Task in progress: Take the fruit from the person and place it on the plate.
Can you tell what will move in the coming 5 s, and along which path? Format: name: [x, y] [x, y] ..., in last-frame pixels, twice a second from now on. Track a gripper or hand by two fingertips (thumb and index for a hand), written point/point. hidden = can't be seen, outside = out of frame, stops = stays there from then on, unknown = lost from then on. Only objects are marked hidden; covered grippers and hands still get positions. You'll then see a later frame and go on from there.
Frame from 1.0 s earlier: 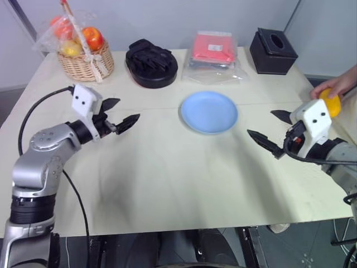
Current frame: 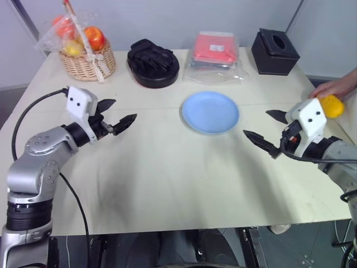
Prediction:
yellow mango: [330, 106] [278, 63] [179, 32] [142, 31] [137, 33] [136, 33] [136, 31] [163, 55] [208, 94] [202, 111] [202, 113]
left gripper: [116, 100]/[137, 114] [116, 100]/[137, 114] [117, 98]/[138, 113] [126, 58]/[150, 73] [127, 48]/[151, 58] [128, 48]/[151, 55] [128, 45]/[150, 53] [155, 65]/[176, 71] [198, 98]/[212, 107] [193, 113]/[203, 123] [194, 112]/[205, 125]
right gripper: [266, 112]/[243, 131] [266, 112]/[243, 131] [267, 96]/[242, 114] [259, 96]/[235, 114] [257, 99]/[234, 116] [259, 99]/[235, 116] [261, 99]/[237, 117] [261, 101]/[237, 118] [262, 109]/[235, 124] [266, 113]/[238, 125] [268, 112]/[239, 125]
person's hand: [317, 98]/[310, 97] [270, 50]/[263, 57] [167, 14]/[164, 21] [129, 18]/[126, 22] [123, 21]/[120, 23] [122, 21]/[119, 23] [121, 20]/[119, 21] [229, 27]/[227, 37] [322, 104]/[315, 103] [324, 110]/[316, 106] [325, 112]/[316, 106]

